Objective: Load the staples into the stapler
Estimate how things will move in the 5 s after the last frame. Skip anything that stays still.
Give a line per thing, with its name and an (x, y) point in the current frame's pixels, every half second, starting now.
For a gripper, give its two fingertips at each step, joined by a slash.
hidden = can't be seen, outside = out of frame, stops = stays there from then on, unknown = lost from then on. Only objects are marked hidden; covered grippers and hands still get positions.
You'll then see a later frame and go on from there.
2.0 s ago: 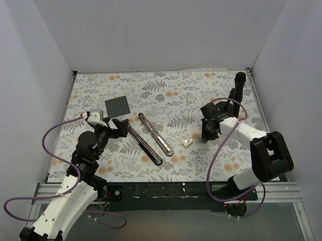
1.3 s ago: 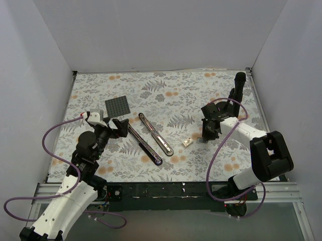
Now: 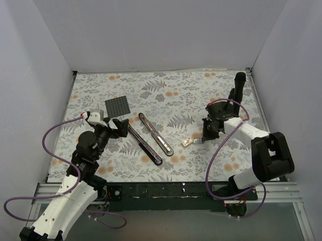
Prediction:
robot's right gripper: (202, 139)/(202, 139) (200, 138)/(206, 138) (197, 139)/(203, 139) (198, 140)/(202, 140) (200, 139)/(200, 139) (200, 139)/(202, 139) (199, 139)/(202, 139) (199, 140)/(202, 139) (200, 138)/(201, 138) (190, 132)/(192, 132) (167, 135)/(168, 134)

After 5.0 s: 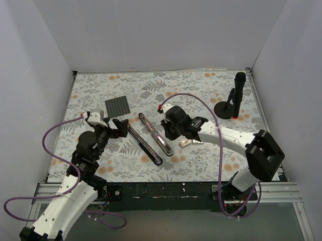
robot's right gripper: (166, 135)/(167, 134) (160, 138)/(161, 137) stops

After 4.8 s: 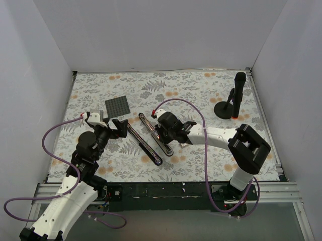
robot's left gripper: (109, 118)/(127, 119) (109, 118)/(127, 119) (109, 118)/(127, 119) (109, 118)/(127, 119) (109, 118)/(127, 119) (113, 119)/(131, 119) (124, 112)/(140, 106) (134, 112)/(147, 105) (139, 115)/(149, 110) (141, 117)/(147, 113) (142, 116)/(146, 114)
robot's right gripper: (160, 139)/(162, 138) (160, 139)/(161, 138) (160, 139)/(161, 138) (159, 140)/(162, 138) (160, 141)/(164, 139) (162, 146)/(169, 140) (167, 152)/(172, 146) (165, 151)/(170, 145) (166, 151)/(169, 148) (168, 148)/(169, 146) (167, 147)/(169, 145)

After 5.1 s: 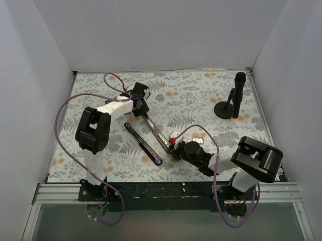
robot's left gripper: (142, 114)/(146, 112) (147, 112)/(151, 110) (159, 121)/(163, 119) (164, 131)/(165, 130) (159, 128)/(167, 125) (150, 122)/(163, 114) (120, 115)/(138, 111) (106, 114)/(126, 113) (103, 113)/(123, 112) stops
robot's right gripper: (167, 147)/(169, 145) (167, 146)/(169, 144) (166, 144)/(168, 142) (165, 140)/(167, 138) (163, 138)/(165, 137) (163, 141)/(166, 139) (162, 143)/(167, 138) (159, 138)/(162, 135) (161, 142)/(164, 140) (162, 142)/(163, 141) (158, 148)/(159, 147)

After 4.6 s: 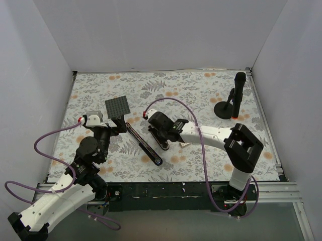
white and metal stapler: (159, 138) (161, 136) (162, 136) (162, 136) (162, 136) (162, 135) (165, 130) (179, 115) (196, 109) (199, 108) (199, 108)
robot's right gripper: (159, 140)/(160, 139) (159, 149)/(160, 147) (158, 133)/(165, 126) (164, 137)/(170, 132) (165, 138)/(168, 135) (165, 139)/(168, 136) (164, 136)/(167, 133) (183, 117)/(186, 115) (199, 110)/(205, 107) (189, 114)/(198, 109) (193, 137)/(199, 135)

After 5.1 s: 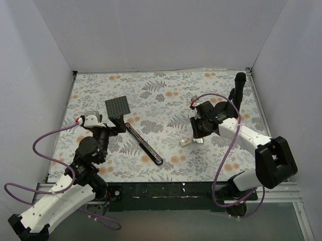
robot's left gripper: (102, 114)/(122, 112) (102, 114)/(122, 112) (102, 114)/(122, 112) (102, 114)/(122, 112) (102, 114)/(121, 112) (100, 114)/(120, 112) (95, 115)/(115, 111) stops
robot's right gripper: (194, 136)/(199, 135) (195, 138)/(198, 137) (195, 139)/(198, 139) (198, 139)/(199, 138) (199, 137)/(200, 136) (185, 136)/(186, 135) (157, 144)/(158, 143) (148, 148)/(149, 147) stops

